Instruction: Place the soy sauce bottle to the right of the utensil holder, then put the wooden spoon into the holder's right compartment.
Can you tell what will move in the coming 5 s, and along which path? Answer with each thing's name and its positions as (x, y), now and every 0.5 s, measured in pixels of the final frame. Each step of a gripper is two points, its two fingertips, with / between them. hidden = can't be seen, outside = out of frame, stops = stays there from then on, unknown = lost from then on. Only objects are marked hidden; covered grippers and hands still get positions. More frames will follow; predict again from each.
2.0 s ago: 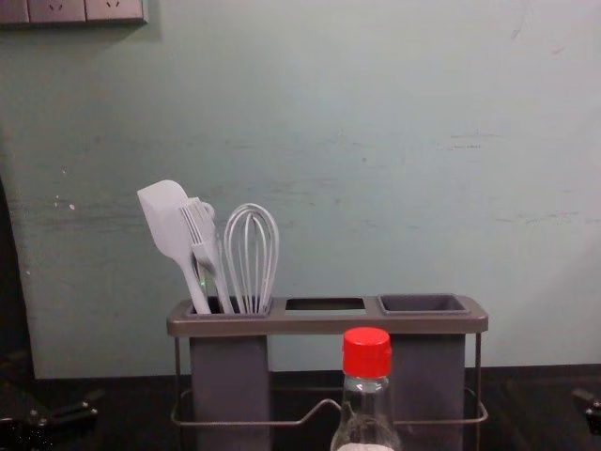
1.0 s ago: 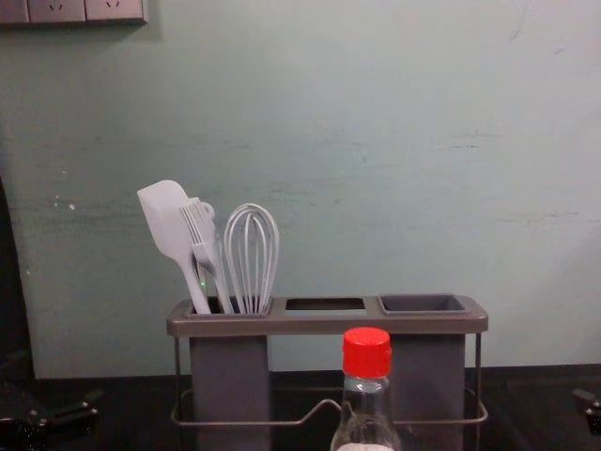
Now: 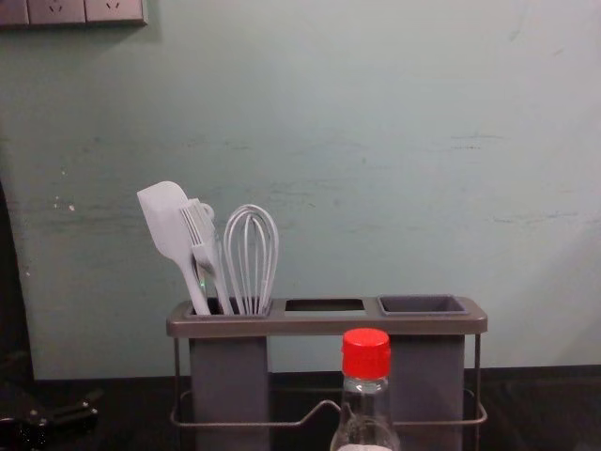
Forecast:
wooden spoon: hidden hidden hidden hidden hidden hidden hidden hidden (522, 329) (497, 192) (445, 153)
right gripper: outside outside outside outside outside outside outside outside (441, 335)/(481, 276) (419, 138)/(463, 110) (377, 73)/(419, 69)

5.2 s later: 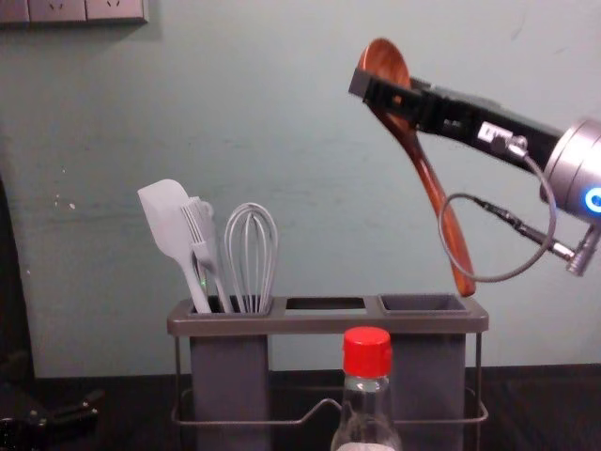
wooden spoon: (417, 163) (401, 184) (396, 221) (390, 258) (393, 279) (399, 288) (399, 291) (392, 300) stops
right gripper: (355, 82)/(394, 86) (342, 106)/(378, 108) (344, 148)/(380, 149) (346, 191)/(382, 190) (356, 216)/(394, 214) (370, 228)/(409, 225) (372, 230)/(414, 227) (373, 225)/(426, 222) (390, 190)/(445, 187) (440, 144)/(503, 145) (485, 207)/(548, 209)

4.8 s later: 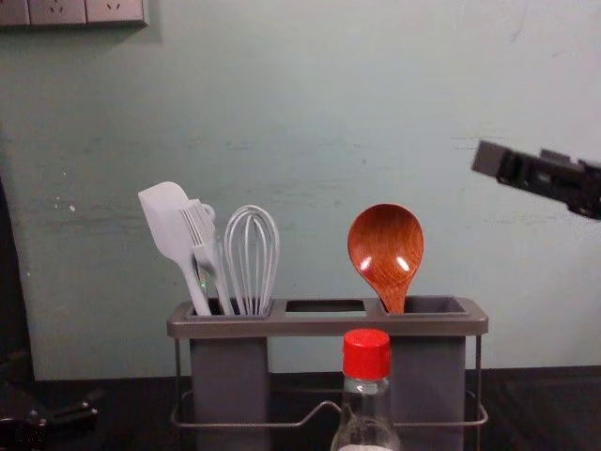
right gripper: (478, 157)/(543, 161) (495, 281)/(556, 282) (418, 379)/(478, 365) (395, 387)/(459, 359) (361, 387)/(426, 352) (320, 378)/(385, 342) (299, 375)/(368, 338) (295, 373)/(362, 338) (299, 369)/(357, 339) (302, 365)/(351, 341) (313, 360)/(343, 343)

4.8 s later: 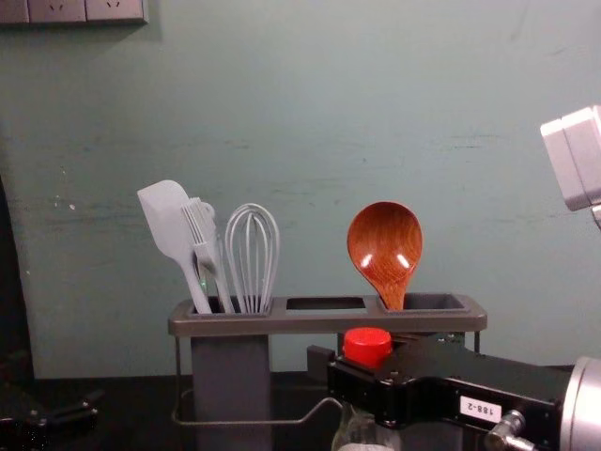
soy sauce bottle with red cap: (367, 409) (371, 405) (437, 387) (542, 380) (590, 392) (590, 393) (583, 385) (576, 382) (569, 379) (564, 382) (561, 386)
right gripper: (312, 362)/(342, 345) (316, 357)/(345, 340) (373, 326)/(403, 307) (492, 305)/(522, 288) (563, 289)/(588, 274) (571, 288)/(597, 275) (557, 291)/(586, 280) (543, 293)/(571, 282) (530, 295)/(557, 284) (522, 301)/(554, 289) (516, 308)/(553, 294)

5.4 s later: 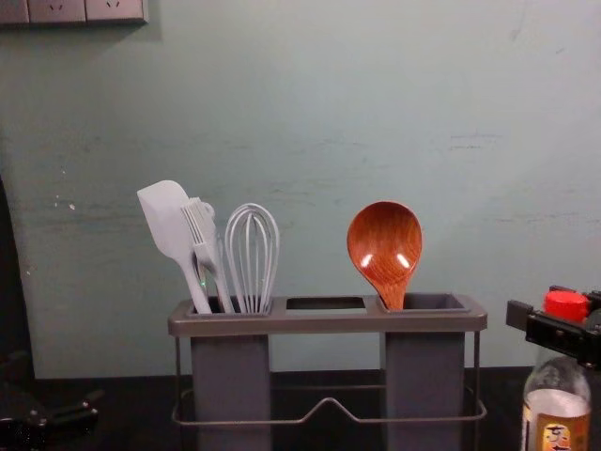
right gripper: (511, 314)/(553, 298) (503, 318)/(564, 294) (519, 270)/(581, 253) (539, 213)/(599, 203) (570, 294)/(599, 275) outside outside outside outside outside outside

